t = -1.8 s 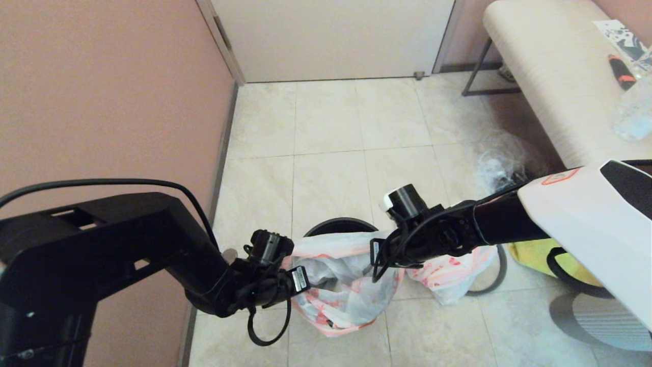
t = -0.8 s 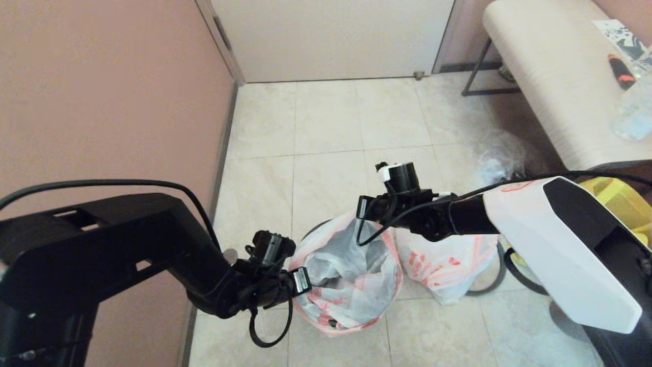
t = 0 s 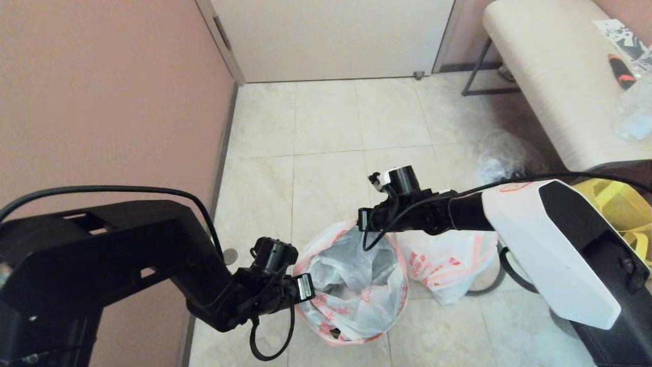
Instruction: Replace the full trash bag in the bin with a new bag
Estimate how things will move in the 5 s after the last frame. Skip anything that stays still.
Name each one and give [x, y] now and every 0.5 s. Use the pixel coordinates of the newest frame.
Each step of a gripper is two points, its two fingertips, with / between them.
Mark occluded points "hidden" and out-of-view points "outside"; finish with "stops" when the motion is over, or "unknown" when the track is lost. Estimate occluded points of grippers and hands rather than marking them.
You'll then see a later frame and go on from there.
robot's right gripper: [360, 221]/[361, 221] [358, 218]/[358, 218] [354, 216]/[355, 216] [358, 237]/[359, 237] [350, 231]/[351, 231] [344, 225]/[345, 225] [356, 215]/[357, 215] [389, 230]/[390, 230] [397, 257]/[398, 257] [395, 258]/[396, 258] [402, 249]/[403, 249]

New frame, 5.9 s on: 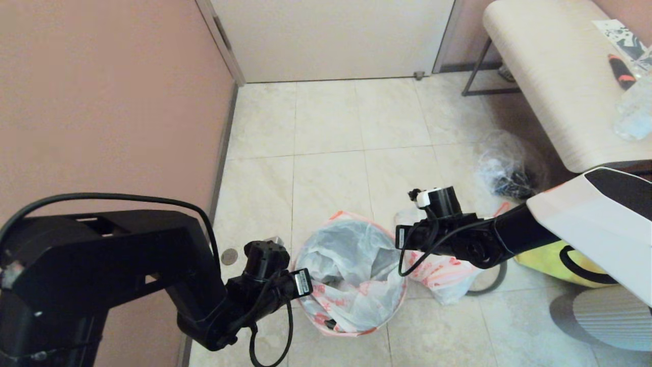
robot's left gripper: [303, 278]/[306, 278] [303, 278]/[306, 278] [295, 278]/[312, 274] [281, 268]/[312, 260] [265, 242]/[273, 238] [274, 245]/[274, 245] [276, 248]/[276, 248] [275, 250]/[275, 250] [274, 252]/[274, 252] [276, 263]/[276, 263] [278, 260]/[278, 259]
robot's right gripper: [401, 235]/[402, 235] [400, 246]/[401, 246] [416, 236]/[417, 236] [379, 222]/[380, 222] [357, 253]/[358, 252] [357, 277]/[358, 277] [355, 282]/[355, 282] [362, 284]/[363, 283] [476, 285]/[477, 285] [519, 281]/[520, 282] [512, 262]/[513, 263]

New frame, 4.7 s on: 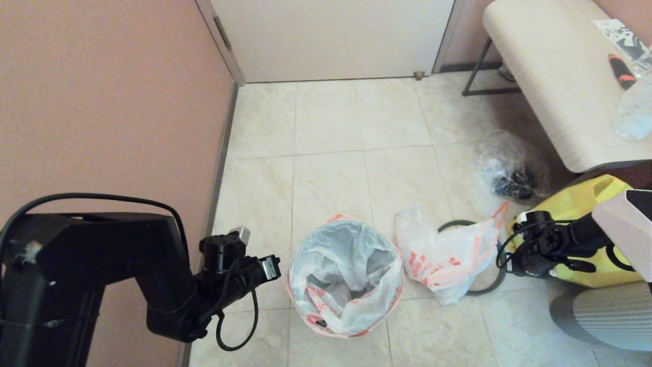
gray bin retaining ring: [465, 258] [465, 258] [465, 258] [465, 258] [465, 271] [467, 278] [476, 245] [489, 173] [467, 151] [399, 213] [358, 257]
robot's right gripper: [520, 272]/[521, 272] [508, 267]/[508, 267] [502, 266]/[515, 268] [494, 269]/[519, 270] [500, 281]/[514, 281] [507, 281]/[509, 281] [522, 242]/[524, 242] [558, 156]/[562, 155] [540, 140]/[544, 140] [447, 223]/[449, 223] [405, 257]/[407, 257]

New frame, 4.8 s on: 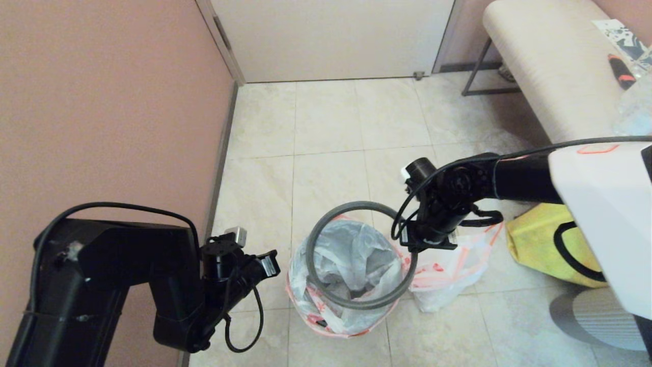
gray bin retaining ring: [362, 255] [352, 260] [343, 262] [344, 265] [343, 269] [340, 272] [339, 275] stops
robot's right gripper: [415, 246]/[417, 246] [402, 257]/[404, 257] [392, 249]/[394, 249] [401, 260]/[403, 260] [397, 265]/[400, 264] [394, 267]/[396, 267] [393, 269]/[395, 269] [391, 271]/[393, 271] [384, 270]/[401, 269] [382, 271]/[416, 269] [385, 271]/[386, 271]

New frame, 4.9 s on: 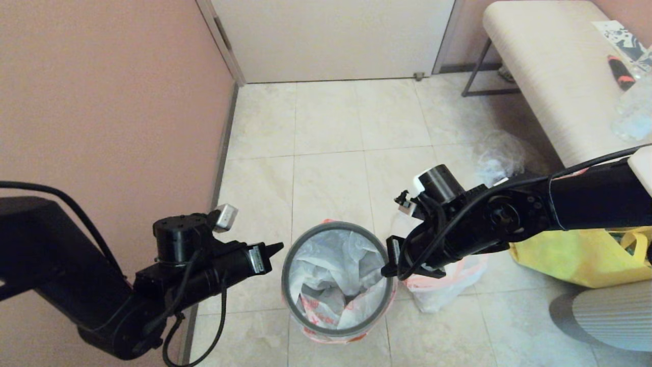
robot's left gripper: [281, 246]/[281, 246] [295, 249]/[295, 249] [296, 267]/[297, 267] [292, 209]/[293, 209] [131, 135]/[132, 135] outside outside outside outside outside outside
robot's right gripper: [386, 270]/[387, 270] [383, 277]/[384, 277] [380, 287]/[380, 287] [405, 262]/[406, 262] [601, 306]/[602, 306] outside outside outside outside stops

